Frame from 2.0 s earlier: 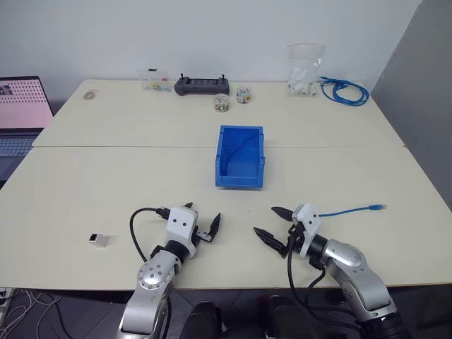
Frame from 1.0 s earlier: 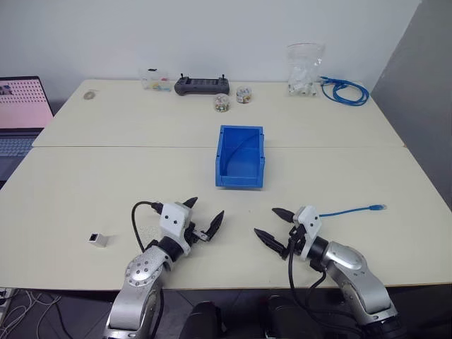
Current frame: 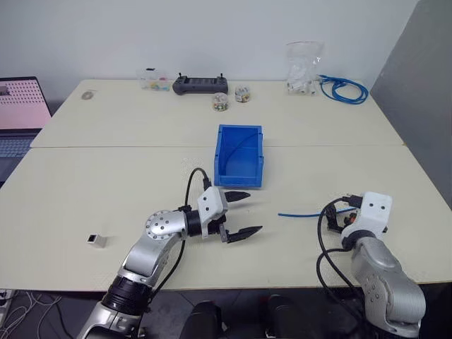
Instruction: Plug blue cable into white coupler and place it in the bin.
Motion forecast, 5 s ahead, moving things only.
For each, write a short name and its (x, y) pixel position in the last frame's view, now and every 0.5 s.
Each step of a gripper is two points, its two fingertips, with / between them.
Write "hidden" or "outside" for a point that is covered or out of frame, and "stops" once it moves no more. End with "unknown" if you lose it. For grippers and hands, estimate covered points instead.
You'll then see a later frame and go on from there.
short blue ethernet cable: (335, 213) (335, 213) (345, 215) (370, 220) (309, 222) (260, 220) (254, 218) (254, 218) (254, 218) (254, 218) (252, 215)
left gripper: (251, 195)/(263, 227) (255, 197)/(266, 230) (254, 195)/(265, 227) (251, 189)/(263, 220) (218, 209)/(230, 240) (181, 229)/(196, 258) (177, 216)/(193, 242) (189, 216)/(201, 244) (202, 212)/(214, 240) (210, 223)/(213, 234) (209, 225)/(212, 231)
right gripper: (331, 203)/(362, 201) (341, 198)/(366, 212) (358, 199)/(364, 205) (368, 186)/(372, 186) (277, 210)/(278, 208) (232, 224)/(232, 221) (227, 229)/(227, 216) (243, 237)/(244, 205) (250, 255)/(254, 222) (250, 246)/(256, 214) (256, 254)/(261, 219)

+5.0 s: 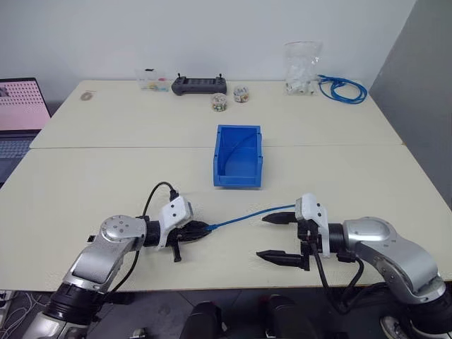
short blue ethernet cable: (252, 215) (273, 193) (296, 167) (295, 165) (307, 166) (307, 168) (316, 164) (310, 164) (302, 167) (302, 170) (302, 172)
left gripper: (209, 225)/(212, 231) (224, 211)/(227, 217) (239, 194)/(242, 198) (241, 191)/(244, 197) (242, 195)/(246, 201) (240, 195)/(246, 205) (219, 201)/(234, 217) (157, 213)/(190, 213) (124, 234)/(163, 230) (124, 227)/(164, 222) (120, 209)/(160, 200)
right gripper: (256, 254)/(261, 219) (251, 230)/(258, 203) (242, 196)/(251, 179) (239, 191)/(243, 181) (242, 189)/(244, 186) (245, 190)/(247, 187) (254, 185)/(256, 182) (252, 189)/(254, 186) (248, 195)/(249, 191) (248, 200)/(249, 197) (249, 202)/(251, 199)

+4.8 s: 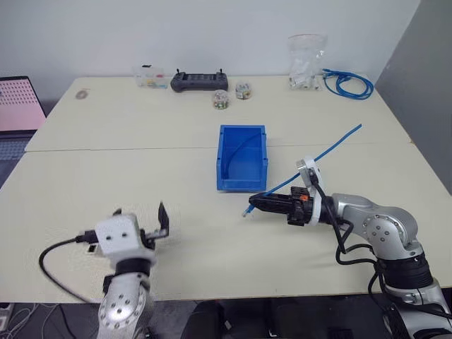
short blue ethernet cable: (302, 172) (304, 172) (306, 173) (308, 175) (308, 176) (304, 174) (304, 175) (305, 175) (318, 184) (335, 179) (336, 177)
left gripper: (121, 208)/(161, 201) (119, 209)/(160, 198) (115, 214)/(154, 201) (111, 220)/(149, 204) (108, 221)/(146, 204) (119, 205)/(157, 194) (134, 189)/(171, 186) (145, 184)/(181, 186) (158, 190)/(191, 193) (167, 184)/(198, 188) (169, 184)/(201, 189)
right gripper: (249, 201)/(250, 198) (250, 203)/(251, 201) (252, 205)/(254, 202) (255, 207)/(256, 204) (255, 208)/(257, 206) (251, 206)/(253, 203) (249, 205)/(250, 202) (249, 203)/(251, 201) (259, 206)/(261, 203) (272, 196)/(273, 193) (272, 194)/(273, 191)

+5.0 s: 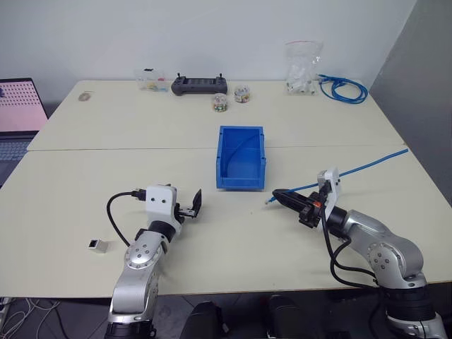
short blue ethernet cable: (336, 177) (338, 176) (337, 176) (331, 178) (325, 180) (323, 182) (317, 187) (312, 194) stops
left gripper: (169, 184)/(201, 189) (172, 184)/(203, 189) (180, 181)/(206, 192) (143, 206)/(153, 235) (96, 214)/(100, 248) (83, 230)/(81, 266) (68, 234)/(67, 271) (60, 237)/(59, 275) (78, 234)/(81, 269) (90, 232)/(94, 266) (94, 234)/(98, 259)
right gripper: (272, 194)/(273, 191) (273, 194)/(275, 191) (273, 194)/(274, 191) (270, 197)/(271, 194) (266, 201)/(267, 198) (265, 203)/(266, 200) (256, 206)/(258, 203) (251, 212)/(252, 209) stops

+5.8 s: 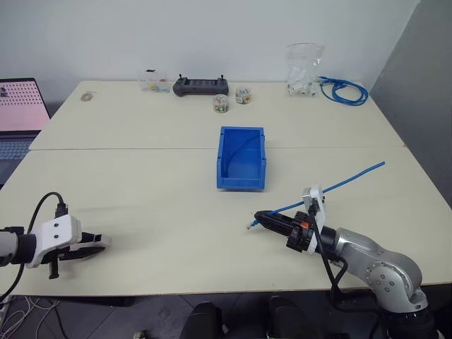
short blue ethernet cable: (316, 196) (314, 191) (312, 185) (307, 181) (309, 182) (312, 184) (313, 186) (295, 180) (276, 173) (269, 173) (268, 176)
white coupler: (102, 241) (146, 237) (194, 232) (216, 229) (218, 228) (217, 228) (220, 227) (222, 226) stops
left gripper: (101, 237)/(105, 248) (144, 232)/(147, 245) (193, 226)/(194, 239) (215, 221)/(215, 236) (218, 218)/(216, 238) (218, 219)/(215, 245) (222, 215)/(221, 241) (224, 217)/(225, 236) (226, 218)/(229, 232) stops
right gripper: (254, 215)/(256, 213) (252, 215)/(253, 212) (249, 216)/(251, 211) (246, 216)/(248, 211) (249, 217)/(250, 212) (252, 219)/(253, 214) (252, 220)/(254, 215) (239, 215)/(240, 210) (226, 210)/(227, 205) (222, 211)/(222, 205) (221, 215)/(222, 209)

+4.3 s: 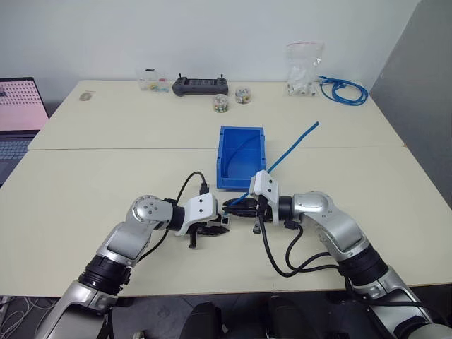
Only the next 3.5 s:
short blue ethernet cable: (269, 172) (268, 175) (266, 177) (259, 176) (246, 177) (265, 157) (271, 139) (273, 122)
white coupler: (225, 223) (223, 223) (222, 223) (221, 225) (218, 228) (223, 214) (229, 191) (234, 167)
left gripper: (226, 218)/(230, 230) (224, 218)/(229, 231) (224, 218)/(228, 231) (222, 219)/(226, 231) (220, 222)/(225, 234) (209, 218)/(214, 231) (202, 199)/(213, 218) (196, 177)/(213, 202)
right gripper: (222, 209)/(222, 203) (221, 213)/(222, 207) (221, 216)/(222, 210) (217, 218)/(218, 213) (213, 222)/(214, 216) (220, 201)/(222, 196) (236, 170)/(238, 166) (253, 137)/(256, 134)

